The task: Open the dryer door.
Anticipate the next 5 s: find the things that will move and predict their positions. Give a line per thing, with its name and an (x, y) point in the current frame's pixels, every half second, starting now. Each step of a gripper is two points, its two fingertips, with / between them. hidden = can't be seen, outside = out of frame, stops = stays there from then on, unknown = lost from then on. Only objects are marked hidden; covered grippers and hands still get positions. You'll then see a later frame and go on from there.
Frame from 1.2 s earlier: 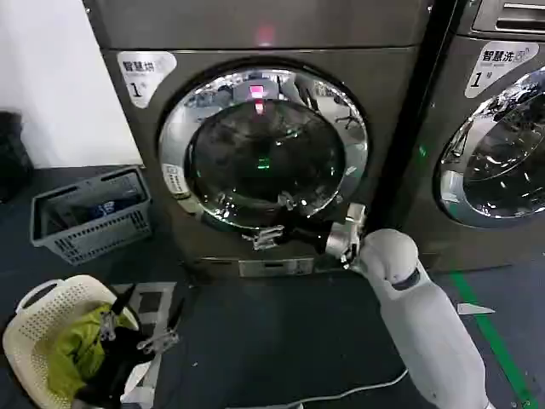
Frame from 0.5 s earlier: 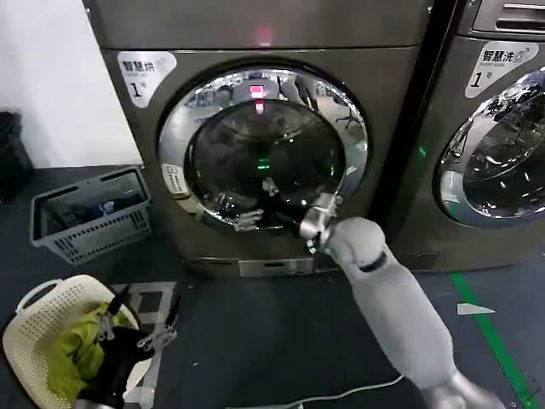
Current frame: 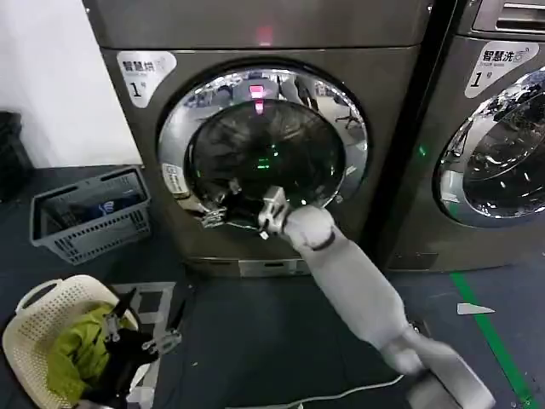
round chrome dryer door: (263, 150) (263, 151) (262, 154) (264, 167) (272, 187) (281, 208) (289, 214) (372, 232) (446, 227) (473, 202) (471, 194)
left gripper: (136, 287)/(185, 299) (137, 292)/(184, 304) (132, 291)/(180, 301) (127, 269)/(174, 279) (133, 234)/(174, 246) (139, 199)/(174, 213) (221, 193)/(244, 220) (308, 197)/(325, 237) (375, 205)/(395, 249) (427, 211)/(453, 251) (448, 208)/(475, 248)
right gripper: (184, 210)/(209, 179) (166, 207)/(192, 174) (159, 218)/(183, 180) (179, 256)/(194, 209) (214, 300)/(219, 249) (250, 344)/(244, 288) (319, 320)/(314, 271) (427, 279)/(422, 239) outside outside outside

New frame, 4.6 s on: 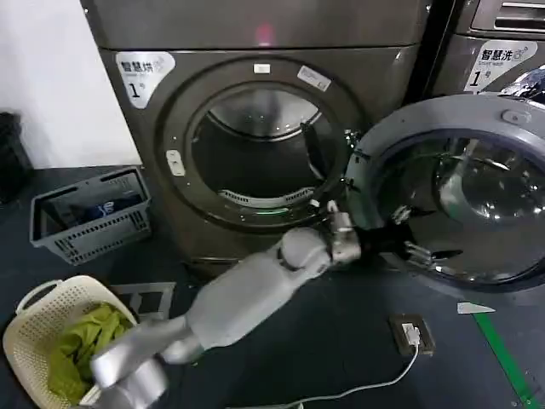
round chrome dryer door: (473, 199) (471, 193) (467, 184) stops
left gripper: (435, 211)/(462, 251) (451, 207)/(478, 247) (435, 202)/(461, 239) (408, 208)/(429, 252) (380, 214)/(398, 266) (312, 231)/(320, 285) (217, 255)/(211, 308) (141, 272)/(124, 315) (122, 277)/(98, 315) (103, 278)/(79, 317) (84, 286)/(57, 324)

